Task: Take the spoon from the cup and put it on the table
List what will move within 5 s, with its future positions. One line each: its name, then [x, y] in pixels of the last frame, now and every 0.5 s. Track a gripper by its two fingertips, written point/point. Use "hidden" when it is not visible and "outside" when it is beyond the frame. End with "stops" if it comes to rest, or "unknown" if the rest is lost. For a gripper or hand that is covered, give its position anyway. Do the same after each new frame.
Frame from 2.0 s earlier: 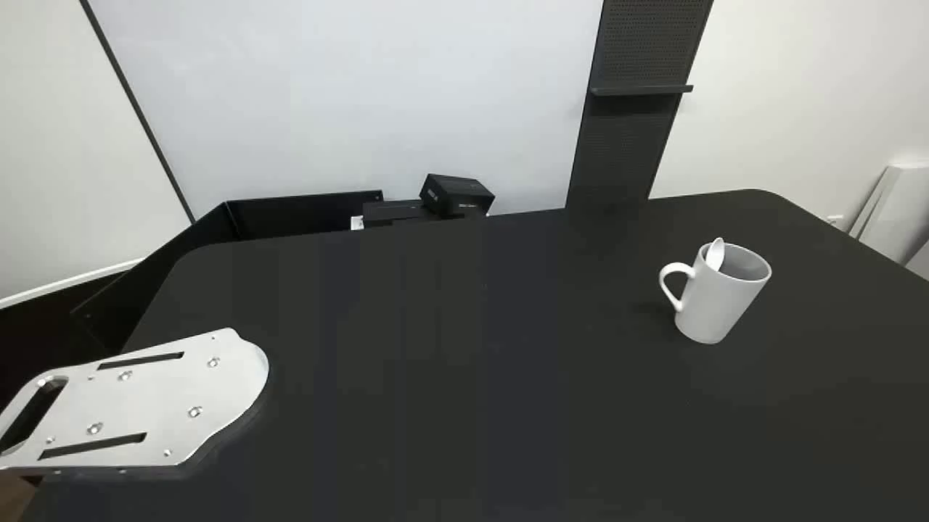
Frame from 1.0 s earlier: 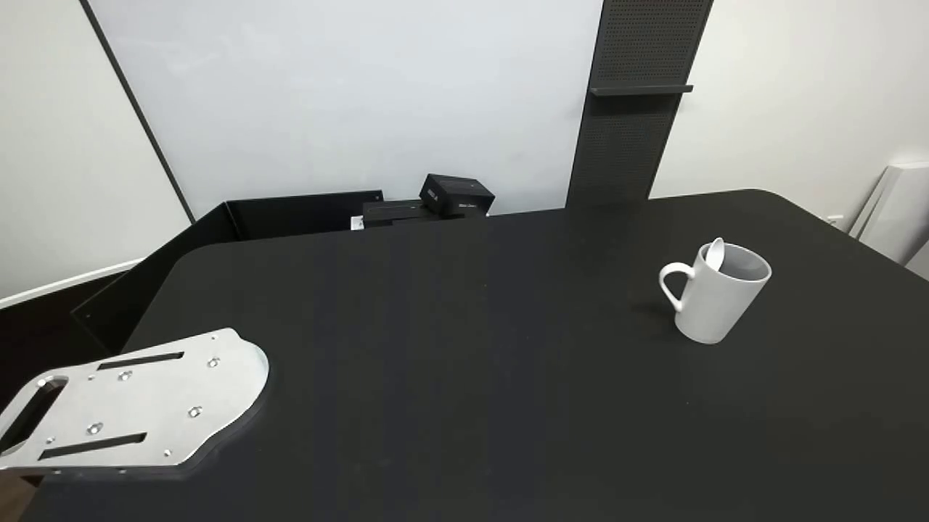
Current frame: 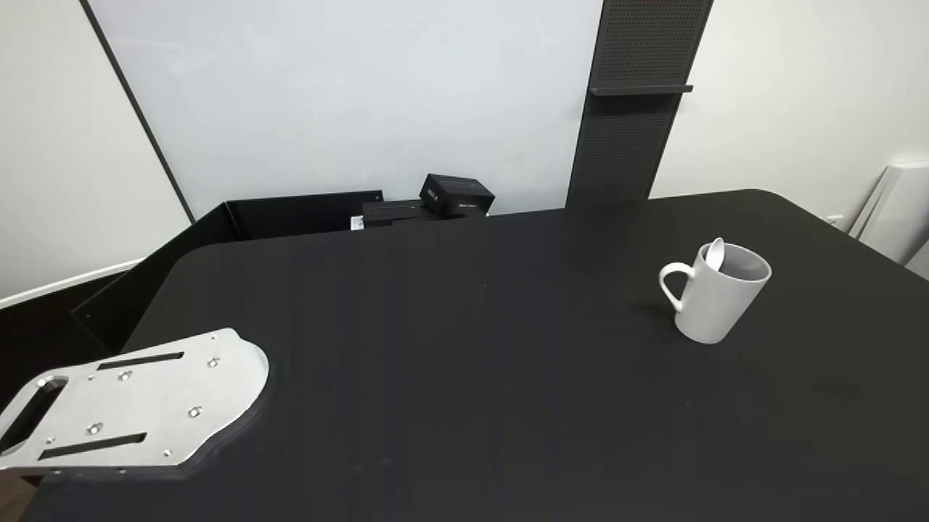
gripper: outside outside outside outside/[877, 143] [893, 198]/[804, 180] [843, 198]/[763, 175] [843, 198]/[763, 175] [831, 223]/[755, 201] [785, 234]/[721, 211] [756, 240]/[698, 216] [746, 248]/[689, 224]

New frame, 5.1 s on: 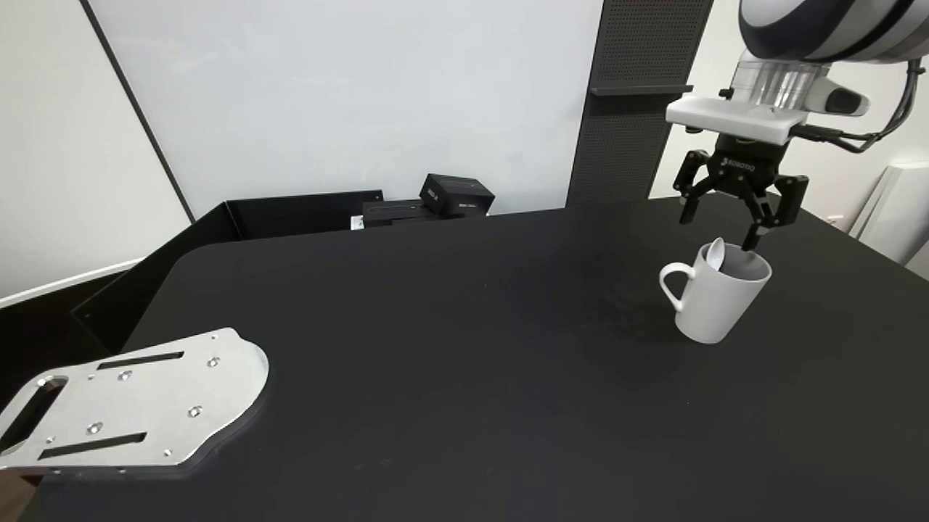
white plastic spoon: [711, 281] [711, 281] [711, 281] [711, 281] [711, 281] [710, 280] [710, 280] [710, 278] [711, 270] [721, 249] [738, 219]
gripper: [745, 249]/[688, 225] [742, 253]/[685, 228] [740, 253]/[685, 229] [721, 253]/[693, 240] [708, 249]/[702, 246] [718, 250]/[690, 238] [726, 248]/[681, 228] [707, 243]/[692, 237] [697, 234]/[695, 233] [703, 216]/[700, 215] [720, 174]/[718, 173]

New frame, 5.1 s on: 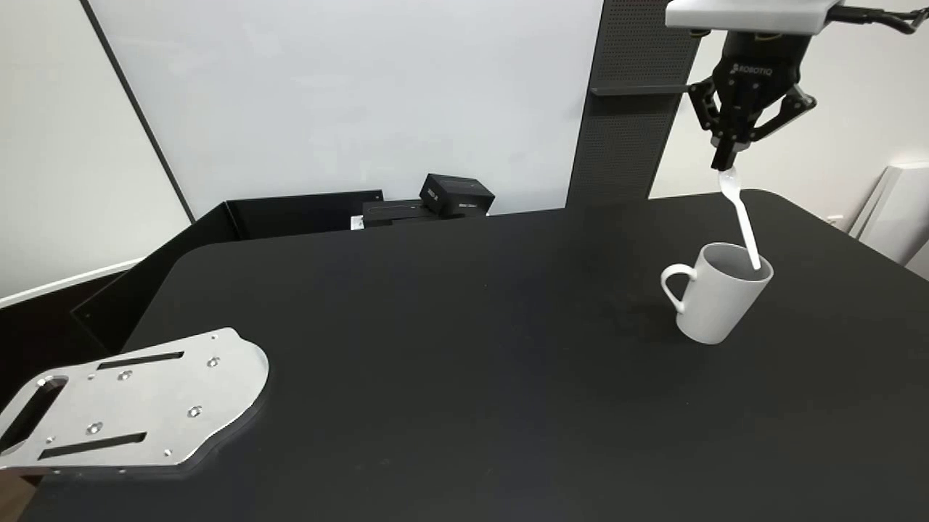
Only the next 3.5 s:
white plastic spoon: [740, 215] [788, 189] [841, 217] [872, 251] [858, 283] [847, 311] [833, 324] [829, 328]
gripper: [722, 169]/[719, 168] [765, 141]/[762, 140] [840, 165]/[837, 164] [843, 207]/[840, 207] [831, 245]/[828, 244] [821, 273]/[819, 272] [815, 270]/[789, 265] [777, 212]/[731, 193]

